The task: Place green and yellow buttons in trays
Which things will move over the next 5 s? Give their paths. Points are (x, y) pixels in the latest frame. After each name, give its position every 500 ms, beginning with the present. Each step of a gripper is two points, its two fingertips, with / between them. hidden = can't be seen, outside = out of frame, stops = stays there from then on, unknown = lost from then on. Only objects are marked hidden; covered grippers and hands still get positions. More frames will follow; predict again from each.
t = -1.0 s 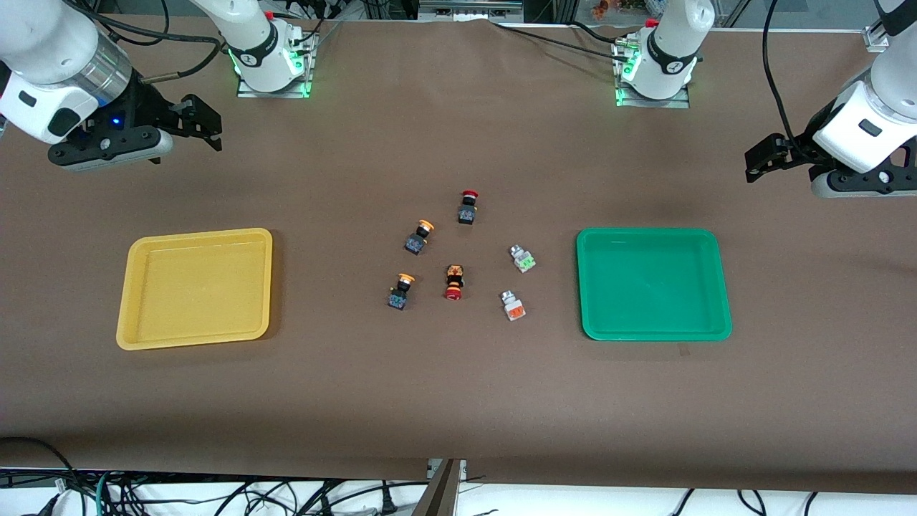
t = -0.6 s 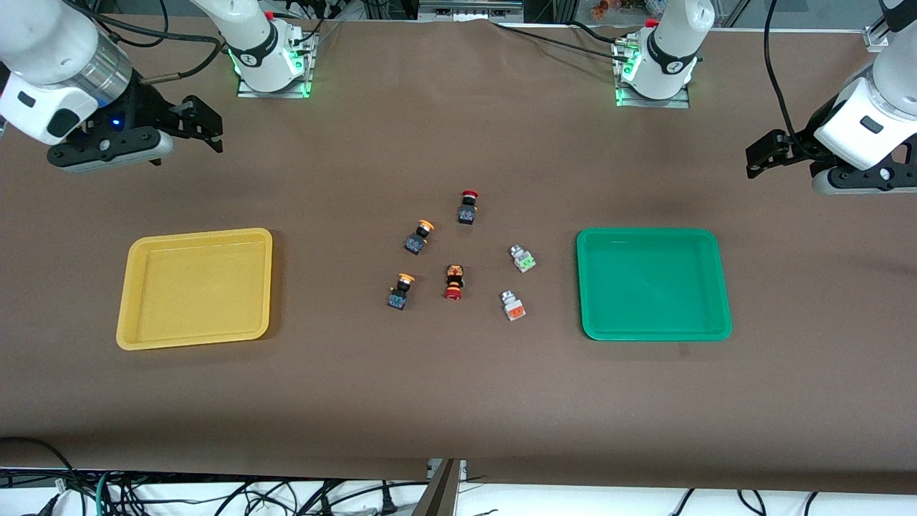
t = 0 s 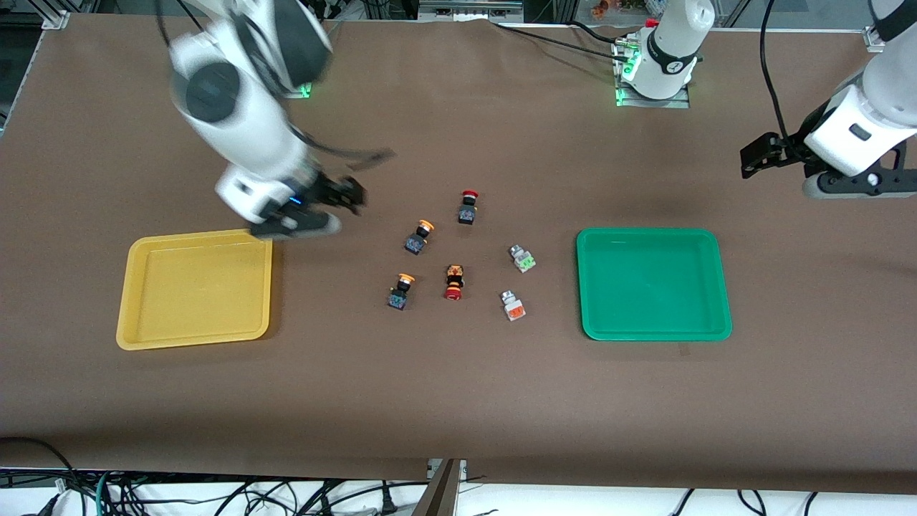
yellow-capped black button: (401, 291) (401, 291) (401, 291) (401, 291) (384, 285) (322, 272) (252, 268) stops
yellow-capped black button: (418, 236) (418, 236) (418, 236) (418, 236) (418, 236) (418, 236) (418, 236) (418, 236) (418, 236) (418, 236) (363, 243)
white and green button: (523, 258) (523, 258) (523, 258) hidden hidden hidden hidden (629, 278) stops
robot's left gripper: (744, 174)/(801, 172) (659, 223)/(707, 223) (558, 263)/(599, 255) (514, 270)/(548, 257) (510, 268)/(538, 257) (522, 262)/(537, 256) (605, 277)/(622, 273) (614, 281)/(640, 277) (532, 277)/(572, 280) (498, 300)/(535, 300) (503, 307)/(523, 307)
robot's right gripper: (307, 216)/(355, 212) (380, 272)/(419, 277) (382, 293)/(416, 300) (391, 297)/(414, 301) (387, 295)/(406, 298) (316, 285)/(337, 284) (240, 279)/(260, 273) (253, 275)/(290, 266) (366, 240)/(401, 246) (406, 230)/(438, 238) (411, 238)/(427, 242)

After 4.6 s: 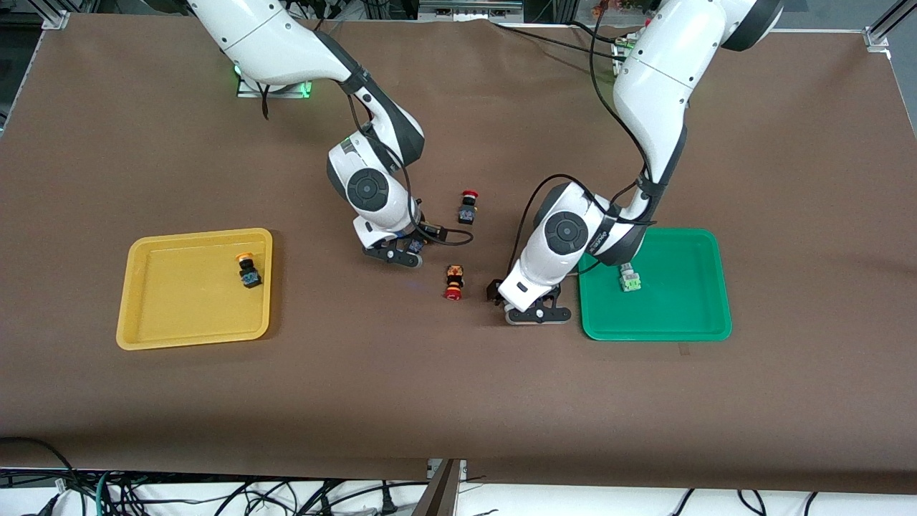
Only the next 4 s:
yellow-capped black button: (418, 236) (353, 244) (288, 252) (234, 269) (223, 280) hidden (223, 280) stops
robot's left gripper: (498, 301)/(534, 301) (505, 309)/(522, 309) (568, 301)/(587, 300) (670, 298)/(688, 301) (668, 290)/(711, 299) (738, 221)/(797, 226) (763, 180)/(820, 176) (756, 177)/(813, 175) (754, 176)/(811, 174)
robot's right gripper: (406, 231)/(437, 239) (407, 241)/(423, 244) (304, 255)/(323, 253) (220, 267)/(240, 261) (232, 273)/(264, 263) (285, 246)/(323, 242) (195, 170)/(246, 163) (156, 158)/(210, 151) (154, 175)/(208, 169)

